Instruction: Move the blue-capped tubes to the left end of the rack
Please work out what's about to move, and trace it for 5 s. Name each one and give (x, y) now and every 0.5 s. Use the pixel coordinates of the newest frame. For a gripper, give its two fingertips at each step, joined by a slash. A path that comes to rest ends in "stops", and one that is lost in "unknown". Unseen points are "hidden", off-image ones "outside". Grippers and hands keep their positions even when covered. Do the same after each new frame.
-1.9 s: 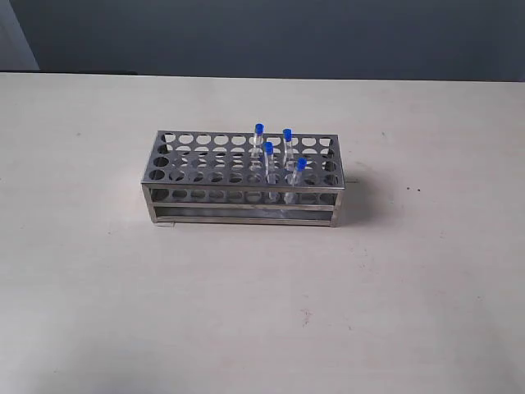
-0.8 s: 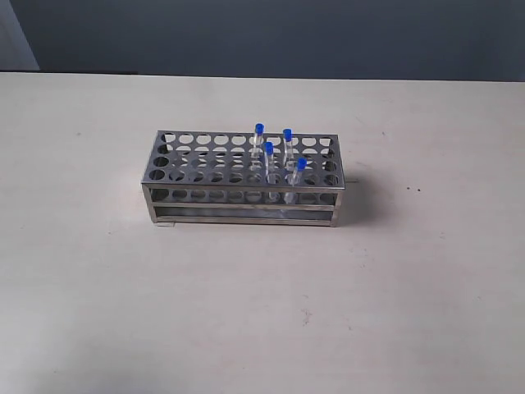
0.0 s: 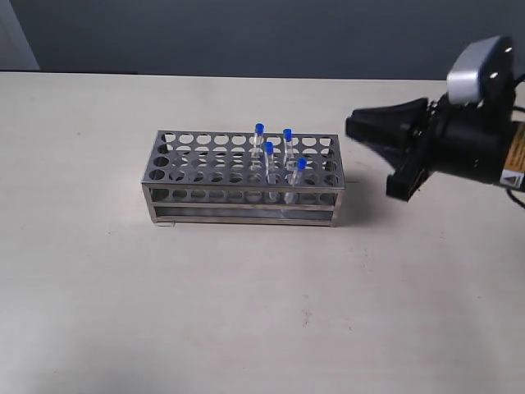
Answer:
blue-capped test tube: (294, 182) (294, 182) (294, 182) (294, 182) (293, 181) (293, 181) (293, 181) (292, 179) (294, 169) (266, 143) (220, 110)
robot's right gripper: (346, 125)/(351, 118) (297, 176)/(316, 152) (284, 157)/(305, 134) (286, 178)/(305, 159) (291, 172)/(302, 162) (292, 163)/(299, 157) (294, 165)/(301, 159) (293, 164)/(299, 158) (291, 147)/(298, 141) (296, 114)/(303, 107) (275, 67)/(282, 59)

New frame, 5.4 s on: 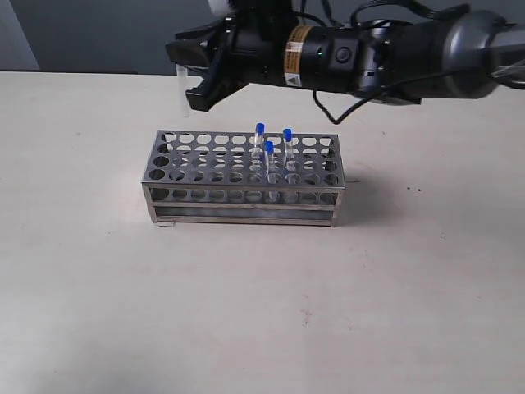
blue-capped test tube: (182, 84) (178, 101) (173, 119) (170, 134) (170, 136) (170, 139) stops
blue-capped test tube: (289, 154) (289, 154) (289, 154) (289, 154) (289, 154) (289, 154) (289, 154) (289, 154) (276, 138) (245, 99) (204, 78)
robot's right gripper: (170, 49)/(178, 41) (145, 77)/(152, 70) (151, 97)/(159, 90) (154, 111)/(162, 104) (144, 74)/(164, 60) (232, 51)/(252, 39) (272, 103)/(291, 91) (274, 136)/(292, 125) (279, 137)/(286, 133) (279, 64)/(286, 59) (181, 48)/(188, 41)

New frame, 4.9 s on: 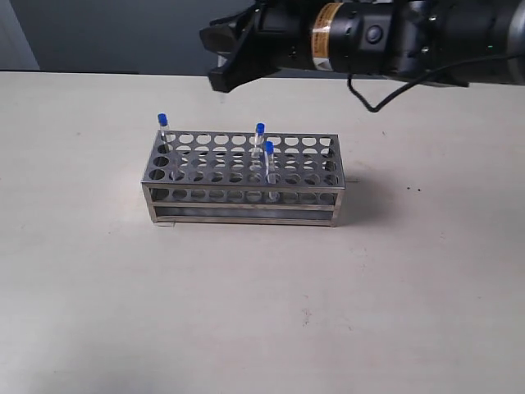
blue-capped test tube: (221, 68) (157, 117) (163, 146) (166, 156) stops
blue-capped test tube: (271, 170) (271, 170) (271, 170) (271, 170) (271, 170) (271, 170) (271, 169) (272, 166) (247, 129) (187, 107) (154, 133)
robot's right gripper: (202, 37)/(210, 30) (131, 86)/(139, 79) (144, 129)/(150, 123) (132, 136)/(151, 119) (256, 96)/(278, 80) (259, 146)/(279, 134) (260, 150)/(280, 139) (263, 154)/(274, 149) (259, 96)/(268, 91) (141, 86)/(150, 79) (132, 119)/(140, 112)

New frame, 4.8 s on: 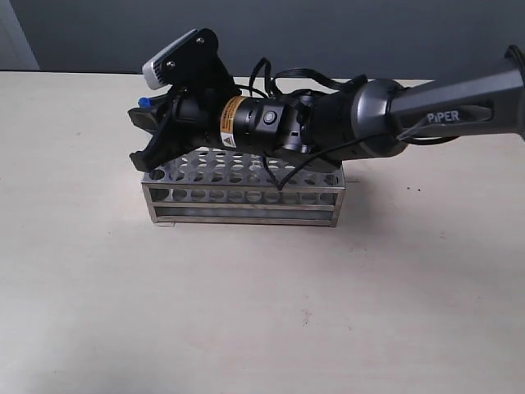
blue-capped test tube: (155, 134) (152, 132) (155, 136) (160, 145) (161, 158) (168, 167) stops
blue-capped test tube: (257, 147) (257, 147) (257, 147) (257, 147) hidden (257, 147) (257, 147) (257, 147) (257, 147) (257, 144) (260, 134)
robot's right gripper: (134, 115)/(143, 108) (130, 119)/(138, 112) (144, 121)/(152, 114) (147, 133)/(155, 127) (138, 144)/(157, 128) (155, 93)/(177, 78) (237, 85)/(259, 73) (241, 103)/(262, 94) (248, 111)/(269, 104) (249, 123)/(269, 116) (253, 134)/(262, 131)

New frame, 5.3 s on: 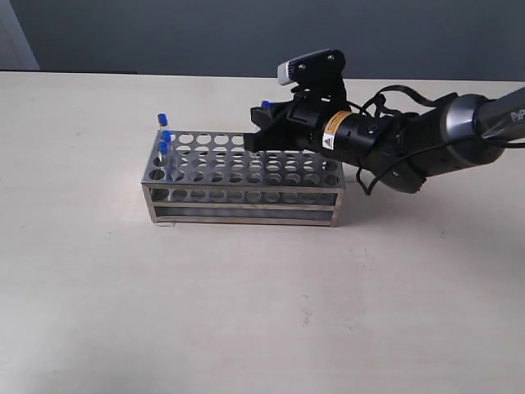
blue-capped test tube: (261, 129) (192, 110) (156, 138) (151, 146) (154, 156) (158, 169) (161, 179) stops
robot's right gripper: (252, 115)/(260, 112) (167, 87)/(176, 81) (133, 128)/(142, 120) (126, 118)/(136, 111) (141, 147)/(150, 140) (140, 156)/(157, 142) outside (400, 27)/(400, 27) (489, 66)/(489, 66) outside outside

